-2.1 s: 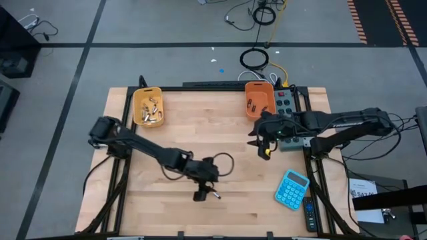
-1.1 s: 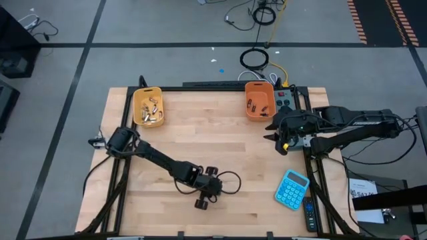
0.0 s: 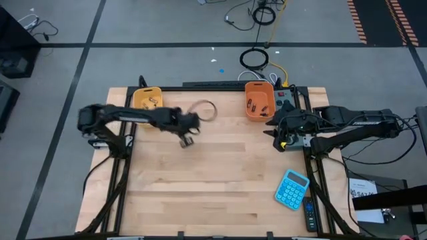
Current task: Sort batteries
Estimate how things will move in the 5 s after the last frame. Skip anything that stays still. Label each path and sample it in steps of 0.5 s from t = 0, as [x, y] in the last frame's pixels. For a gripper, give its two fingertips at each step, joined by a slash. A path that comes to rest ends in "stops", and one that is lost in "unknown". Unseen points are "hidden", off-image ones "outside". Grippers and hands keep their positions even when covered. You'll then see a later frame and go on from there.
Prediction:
robot's left gripper: [187, 130]/[188, 131] [158, 111]/[158, 111] [152, 140]/[153, 141] [150, 147]/[155, 150] [147, 145]/[154, 149] [143, 142]/[151, 145] [143, 135]/[150, 138] [139, 132]/[146, 135] [139, 134]/[147, 136] [144, 135]/[149, 136] [150, 139]/[151, 139]
robot's right gripper: [264, 132]/[266, 125] [261, 129]/[263, 122] [259, 129]/[261, 122] [255, 128]/[257, 121] [256, 130]/[258, 123] [256, 131]/[258, 124] [254, 132]/[256, 125] stops

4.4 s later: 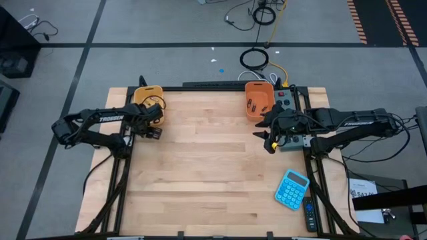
robot's left gripper: [143, 134]/[149, 136] [148, 137]/[148, 138] [155, 134]/[155, 134] [176, 127]/[177, 127] [192, 137]/[193, 138] [201, 139]/[202, 140] stops
robot's right gripper: [253, 133]/[255, 126] [253, 133]/[255, 126] [253, 133]/[255, 126] [264, 146]/[266, 140] [270, 165]/[270, 158] [282, 163]/[287, 159] [286, 171]/[293, 166] [297, 170]/[299, 162] [296, 164]/[295, 155] [296, 163]/[295, 155] [296, 161]/[297, 153]

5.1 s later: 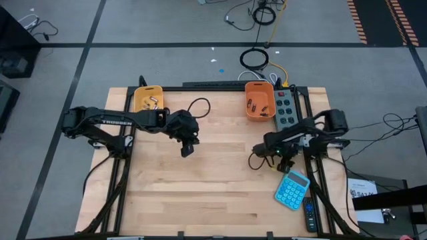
robot's right gripper: [295, 162]/[297, 154] [288, 156]/[294, 150] [279, 157]/[287, 155] [290, 156]/[296, 156] [297, 155]/[298, 155] [301, 153]/[301, 153] [292, 161]/[292, 161] [300, 155]/[300, 155] [298, 150]/[298, 150] [299, 159]/[299, 159] [298, 150]/[298, 150]

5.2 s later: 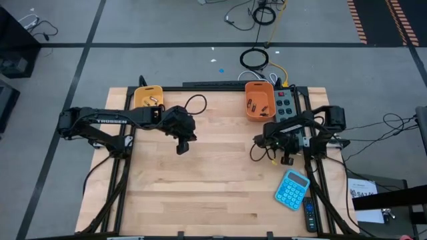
robot's left gripper: [196, 137]/[196, 139] [196, 137]/[196, 139] [196, 137]/[196, 139] [195, 138]/[196, 139] [195, 138]/[195, 140] [196, 137]/[196, 139] [201, 134]/[202, 136] [201, 131]/[202, 132] [204, 118]/[205, 120] [206, 111]/[206, 113] [208, 106]/[210, 107]
robot's right gripper: [299, 150]/[299, 150] [295, 156]/[295, 156] [298, 154]/[298, 154] [299, 153]/[299, 153] [292, 156]/[292, 156] [294, 164]/[294, 164] [295, 163]/[295, 163] [296, 162]/[296, 162] [286, 167]/[286, 167] [281, 168]/[281, 168] [278, 167]/[278, 167]

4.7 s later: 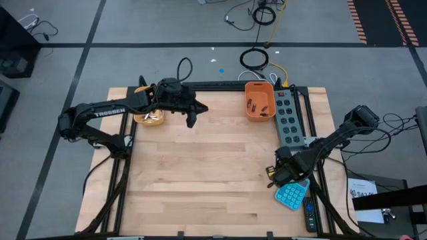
robot's left gripper: [207, 108]/[208, 110] [212, 110]/[213, 111] [205, 117]/[207, 119] [213, 116]/[214, 117] [230, 116]/[231, 117] [222, 121]/[223, 122] [222, 121]/[223, 121] [220, 121]/[222, 121] [220, 123]/[222, 123] [217, 125]/[218, 126] [214, 124]/[215, 126]
robot's right gripper: [281, 167]/[281, 167] [270, 171]/[270, 171] [269, 162]/[269, 162] [266, 159]/[266, 159] [264, 166]/[264, 166] [255, 157]/[255, 157] [255, 161]/[255, 161] [255, 160]/[255, 160] [251, 162]/[251, 162] [247, 157]/[247, 157] [258, 152]/[259, 151]

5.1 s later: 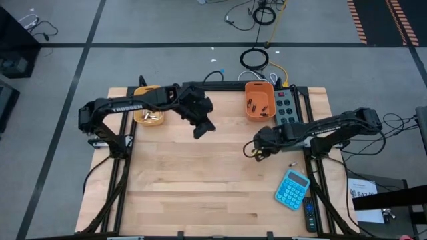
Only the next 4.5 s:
robot's left gripper: [214, 127]/[214, 129] [222, 124]/[222, 126] [221, 125]/[220, 127] [217, 130]/[217, 132] [219, 130]/[218, 132] [217, 132]/[216, 133] [217, 131]/[217, 132] [217, 130]/[217, 132] [214, 123]/[214, 125] [214, 124]/[214, 125]
robot's right gripper: [262, 152]/[265, 150] [264, 154]/[269, 155] [266, 153]/[271, 155] [279, 164]/[285, 166] [285, 166]/[292, 168] [290, 164]/[297, 165] [286, 164]/[292, 165] [284, 161]/[290, 163] stops

